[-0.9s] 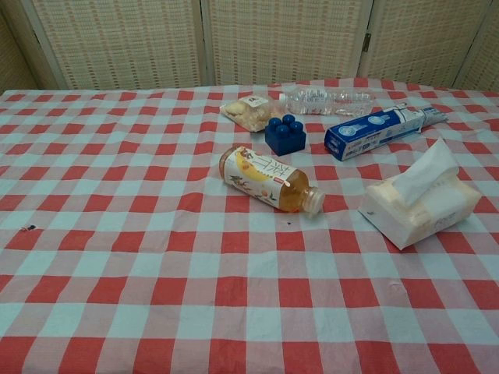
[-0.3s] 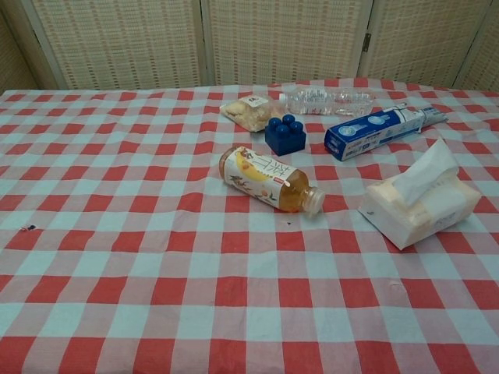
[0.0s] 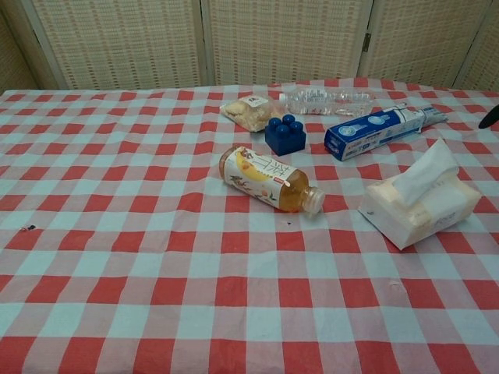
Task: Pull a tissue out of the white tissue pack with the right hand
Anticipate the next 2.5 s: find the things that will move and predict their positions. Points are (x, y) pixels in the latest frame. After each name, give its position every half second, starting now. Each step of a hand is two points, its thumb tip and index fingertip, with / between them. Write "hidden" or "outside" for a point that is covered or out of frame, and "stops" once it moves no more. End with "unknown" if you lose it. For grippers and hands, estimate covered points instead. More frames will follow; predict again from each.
white tissue: (427, 172) (427, 172) (416, 172) (432, 158) (466, 129) hidden
right robot hand: (497, 185)/(479, 127) (450, 185)/(430, 132) (428, 171)/(419, 153) (450, 143)/(444, 141) outside outside

